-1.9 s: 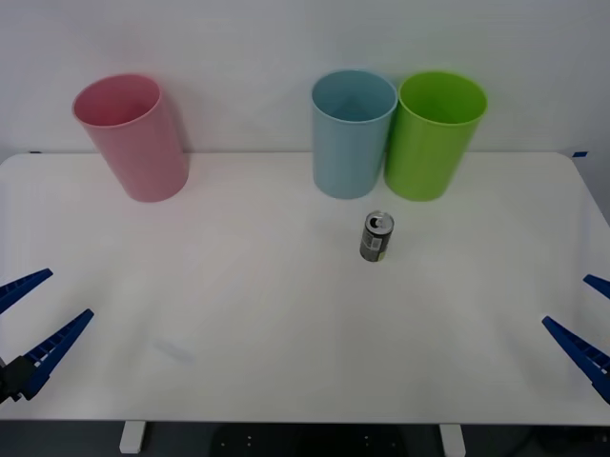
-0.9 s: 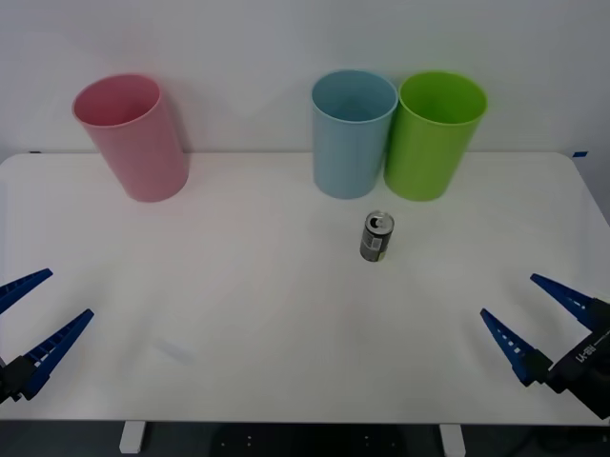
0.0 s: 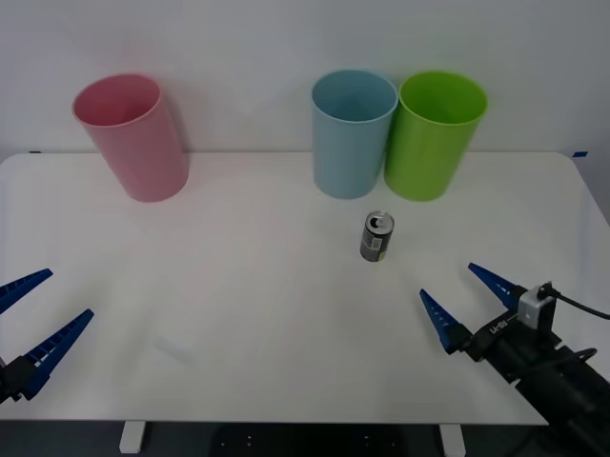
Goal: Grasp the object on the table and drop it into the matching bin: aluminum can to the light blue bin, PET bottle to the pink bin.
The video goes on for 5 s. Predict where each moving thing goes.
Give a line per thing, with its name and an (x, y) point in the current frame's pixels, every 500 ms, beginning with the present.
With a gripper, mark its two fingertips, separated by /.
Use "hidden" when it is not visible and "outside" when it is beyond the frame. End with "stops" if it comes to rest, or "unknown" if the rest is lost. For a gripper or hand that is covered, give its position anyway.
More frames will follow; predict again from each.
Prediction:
black aluminum can: (376, 236) (376, 236) (376, 236) (376, 236) (376, 236) (376, 236) (376, 236) (375, 234) (382, 230) (397, 222) (402, 194)
robot's right gripper: (425, 291)/(470, 268) (404, 282)/(451, 260) (379, 269)/(426, 248) (360, 258)/(405, 239) (353, 247)/(398, 229) (346, 240)/(390, 223) (343, 239)/(387, 223) (358, 233)/(372, 227) (369, 223)/(372, 222) (385, 218)/(388, 217) (388, 189)/(391, 188)

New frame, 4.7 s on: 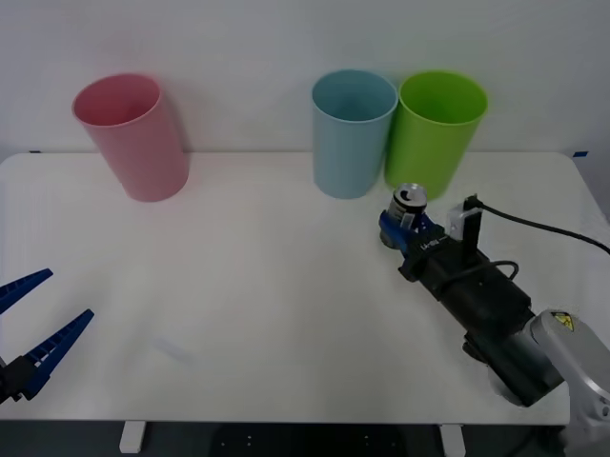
black aluminum can: (402, 216) (401, 174) (391, 111) (380, 80) (368, 56) (363, 47) hidden hidden hidden hidden hidden
robot's right gripper: (389, 208)/(392, 207) (385, 165)/(389, 164) (373, 97)/(376, 96) (363, 61)/(366, 60) (356, 45)/(359, 45) (352, 42)/(356, 42) (339, 45)/(367, 42) (327, 50)/(379, 44) (333, 54)/(385, 48) (356, 100)/(407, 83) (397, 171)/(447, 141)

